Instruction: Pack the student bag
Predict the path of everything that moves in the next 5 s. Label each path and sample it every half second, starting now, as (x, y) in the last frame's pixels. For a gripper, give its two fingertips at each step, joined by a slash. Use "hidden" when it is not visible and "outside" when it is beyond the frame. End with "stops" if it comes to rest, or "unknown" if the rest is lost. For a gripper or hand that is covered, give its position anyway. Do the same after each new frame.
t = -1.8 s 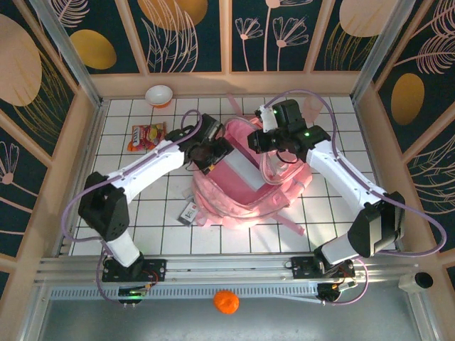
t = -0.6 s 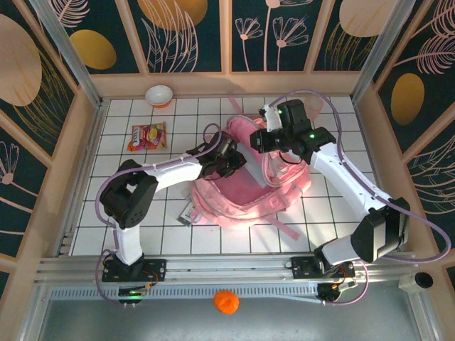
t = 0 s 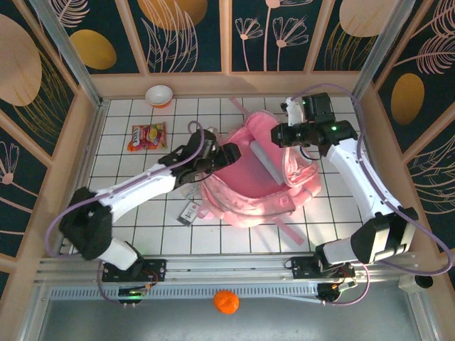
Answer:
pink backpack: (259, 173) (273, 174) (275, 177) (274, 178) (274, 179) (260, 176) (247, 172) stops
clear plastic stationery packet: (192, 190) (192, 190) (198, 187) (202, 183) (202, 175) (206, 152) (218, 140) (234, 156) (250, 171) (251, 171) (253, 173)
small gray labeled box: (189, 213) (189, 213) (189, 213) (189, 213) (189, 213) (183, 212) (176, 211) stops
robot's left gripper: (224, 159)/(237, 152) (196, 155)/(215, 168) (188, 174)/(200, 193) (187, 177)/(197, 192) (190, 180)/(196, 188) (192, 150)/(200, 154) (218, 148)/(225, 149) (231, 152)/(239, 151) (231, 157)/(243, 155) (241, 175)/(248, 174) (249, 177)/(259, 176)
robot's right gripper: (271, 136)/(273, 136) (288, 137)/(290, 137) (288, 143)/(290, 143) (288, 144)/(290, 144) (287, 144)/(289, 143) (266, 142)/(268, 142) (259, 136)/(261, 136) stops

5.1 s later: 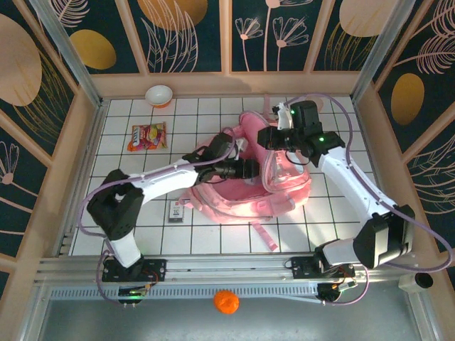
pink backpack: (247, 171) (249, 173) (249, 173) (250, 175) (244, 165) (240, 161) stops
robot's left gripper: (247, 170)/(258, 170) (200, 136)/(213, 131) (191, 131)/(204, 126) (208, 168)/(214, 168) (211, 185)/(216, 185) (196, 164)/(210, 165) (187, 154)/(199, 164) (188, 152)/(194, 167) (193, 162)/(196, 173) (196, 164)/(196, 166) (194, 164)/(194, 164)
robot's right gripper: (256, 138)/(258, 138) (246, 134)/(256, 135) (250, 161)/(259, 165) (269, 190)/(276, 196) (269, 165)/(275, 170) (264, 132)/(273, 134) (237, 175)/(244, 165) (239, 181)/(244, 171) (236, 186)/(241, 175) (236, 186)/(241, 176) (229, 190)/(235, 176)

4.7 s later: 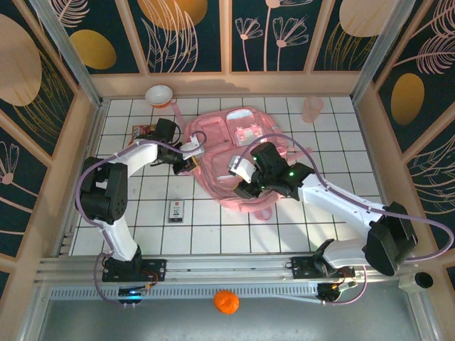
pink backpack: (237, 158) (237, 158) (236, 157) (234, 153) (234, 150) (236, 154) (239, 160) (241, 158) (244, 155) stops
robot's left gripper: (195, 165)/(195, 165) (193, 164)/(193, 164) (195, 164)/(195, 164) (194, 165)/(194, 165) (222, 177)/(223, 180) (209, 161)/(216, 184) (222, 160)/(224, 179) (230, 163)/(230, 163) (231, 159)/(231, 159) stops
robot's right gripper: (235, 188)/(240, 178) (229, 191)/(234, 176) (232, 190)/(235, 177) (228, 167)/(228, 167) (232, 157)/(232, 157) (233, 167)/(233, 167) (234, 173)/(234, 173) (240, 151)/(247, 146) (239, 180)/(248, 181) (242, 175)/(249, 177) (248, 173)/(248, 173)

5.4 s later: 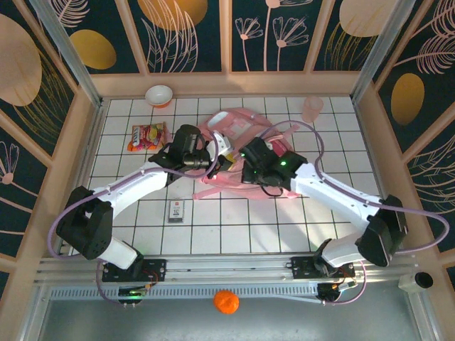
pink backpack: (245, 153) (241, 154) (240, 152) (236, 154) (233, 156) (243, 158) (255, 161) (255, 161) (255, 161) (251, 160) (243, 158)
robot's left gripper: (233, 160)/(233, 160) (233, 164)/(233, 164) (231, 161)/(231, 162) (209, 156)/(220, 162) (193, 179)/(203, 174) (206, 156)/(216, 149) (198, 167)/(204, 157) (214, 175)/(218, 167) (219, 176)/(219, 176) (214, 171)/(214, 171) (204, 164)/(204, 164)
robot's right gripper: (252, 174)/(252, 174) (254, 176)/(254, 176) (257, 171)/(257, 171) (250, 185)/(250, 185) (239, 191)/(239, 191) (225, 189)/(225, 189) (223, 185)/(223, 185) (222, 186)/(222, 186) (223, 186)/(223, 186) (250, 186)/(250, 186) (254, 186)/(254, 186)

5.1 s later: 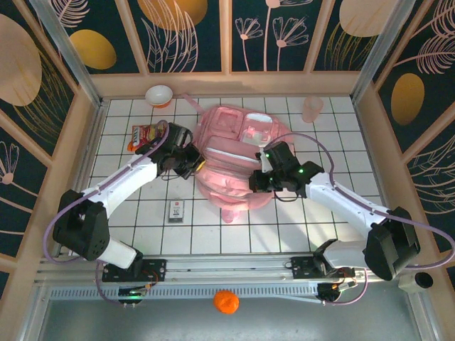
robot's left gripper: (201, 163)/(201, 163) (199, 164)/(201, 162) (191, 140)/(202, 137) (208, 140)/(216, 157) (233, 166)/(233, 181) (233, 172)/(233, 176) (232, 171)/(232, 179) (230, 176)/(230, 184) (234, 174)/(234, 174) stops
robot's right gripper: (251, 185)/(251, 185) (253, 182)/(253, 182) (253, 184)/(253, 184) (251, 183)/(251, 183) (250, 183)/(250, 183) (250, 182)/(250, 182) (250, 182)/(250, 182) (250, 182)/(250, 182) (253, 181)/(253, 181) (251, 179)/(255, 180) (258, 178)/(258, 178)

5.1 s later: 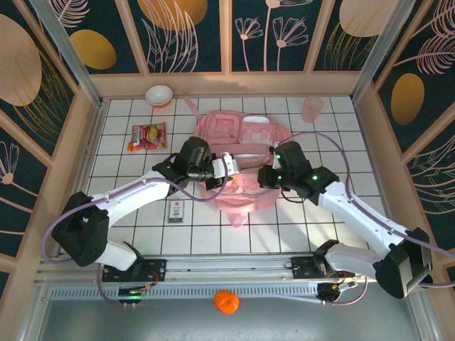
pink backpack: (243, 161) (240, 161) (238, 162) (237, 162) stops
robot's left gripper: (233, 172)/(233, 172) (230, 168)/(231, 179) (243, 174)/(244, 186) (244, 179)/(244, 179) (233, 183)/(233, 183) (232, 169)/(233, 187) (228, 169)/(226, 187) (227, 174)/(226, 184) (224, 165)/(224, 165) (226, 159)/(226, 159) (226, 159)/(226, 159)
robot's right gripper: (260, 176)/(260, 176) (255, 183)/(255, 183) (250, 186)/(250, 186) (263, 182)/(263, 182) (276, 176)/(276, 176) (262, 176)/(268, 179) (261, 175)/(267, 178) (264, 170)/(271, 172) (271, 165)/(282, 162) (259, 182)/(266, 173) (252, 182)/(257, 173)

